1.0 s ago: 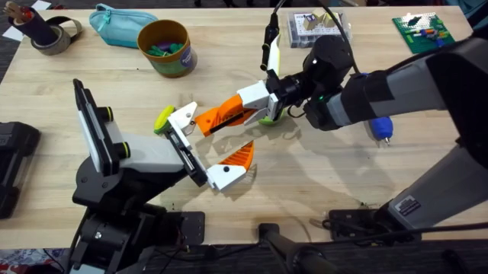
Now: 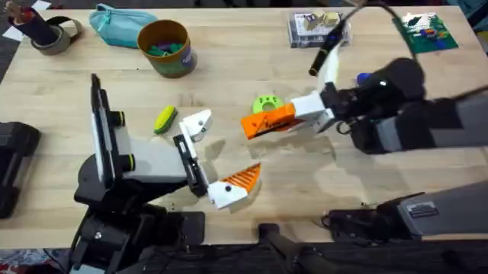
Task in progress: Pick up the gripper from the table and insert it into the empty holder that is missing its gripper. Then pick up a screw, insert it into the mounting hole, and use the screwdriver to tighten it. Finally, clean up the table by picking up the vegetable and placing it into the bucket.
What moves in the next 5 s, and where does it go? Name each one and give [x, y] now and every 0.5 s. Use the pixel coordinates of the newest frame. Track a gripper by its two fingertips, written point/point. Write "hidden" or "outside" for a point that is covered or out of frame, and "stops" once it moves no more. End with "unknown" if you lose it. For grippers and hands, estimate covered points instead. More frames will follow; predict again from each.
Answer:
orange gripper finger piece: [264, 125] [269, 133] [262, 136] [246, 142] [232, 146] [229, 145] [229, 143] [228, 141] [225, 139] [223, 135] [218, 132]
robot's left gripper: [239, 123]/[260, 163] [246, 132]/[262, 176] stops
robot's right gripper: [268, 122]/[268, 122] [276, 132]/[276, 132] [268, 136]/[268, 136] [253, 141]/[253, 141] [236, 147]/[236, 147] [235, 144]/[235, 144] [235, 142]/[235, 142] [234, 139]/[234, 139] [231, 137]/[231, 137] [228, 135]/[228, 135] [222, 129]/[222, 129]

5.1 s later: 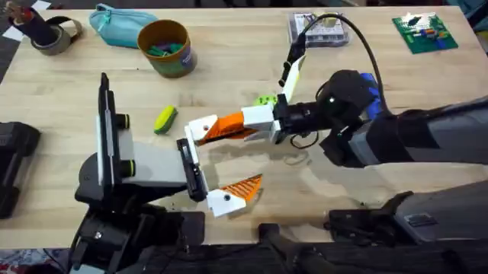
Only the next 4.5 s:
robot's right gripper: [222, 129]/[222, 129] [220, 128]/[220, 128] [220, 128]/[220, 128] [220, 128]/[220, 128] [219, 126]/[219, 126] [219, 126]/[219, 126] [214, 115]/[220, 136] [216, 109]/[222, 132] [268, 67]/[269, 92] [303, 59]/[321, 75]

